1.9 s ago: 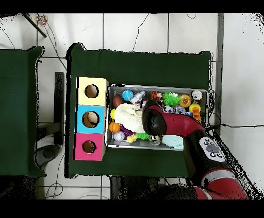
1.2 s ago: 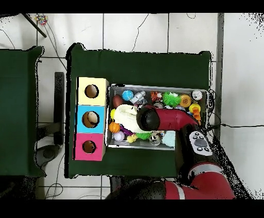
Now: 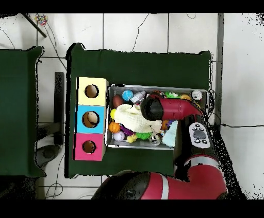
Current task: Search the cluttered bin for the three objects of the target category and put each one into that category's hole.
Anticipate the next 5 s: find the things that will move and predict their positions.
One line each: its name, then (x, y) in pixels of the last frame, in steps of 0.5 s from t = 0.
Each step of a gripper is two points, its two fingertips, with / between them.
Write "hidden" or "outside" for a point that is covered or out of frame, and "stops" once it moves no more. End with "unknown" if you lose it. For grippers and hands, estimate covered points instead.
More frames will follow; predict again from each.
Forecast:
small silver bottle: (137, 97) (137, 97) (137, 97) (137, 97) (137, 97) (135, 98) stops
gripper: (154, 95)/(162, 95) (158, 92)/(166, 93) (158, 91)/(166, 92) (158, 92)/(165, 93) (156, 94)/(163, 95) (152, 94)/(159, 95) (147, 94)/(154, 96) (146, 101)/(148, 101) (147, 100)/(148, 100) (148, 98)/(149, 98) (154, 91)/(155, 91)

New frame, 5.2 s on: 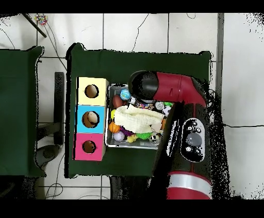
gripper: (156, 88)/(157, 88) (156, 99)/(157, 99) (149, 115)/(150, 115) (129, 135)/(130, 135) (102, 144)/(104, 144) (97, 149)/(98, 149) (101, 144)/(103, 144) (99, 144)/(100, 144) (94, 146)/(95, 146) (91, 145)/(97, 146) (94, 143)/(101, 145)

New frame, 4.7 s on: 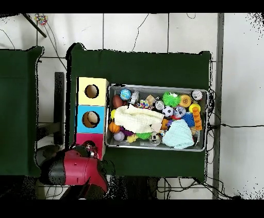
gripper: (90, 144)/(98, 147) (96, 141)/(104, 144) (104, 128)/(112, 132) (112, 117)/(120, 121) (106, 114)/(114, 117) (102, 120)/(102, 120) (95, 132)/(95, 132) (90, 141)/(90, 141) (94, 142)/(94, 142) (95, 142)/(95, 142) (93, 143)/(93, 143)

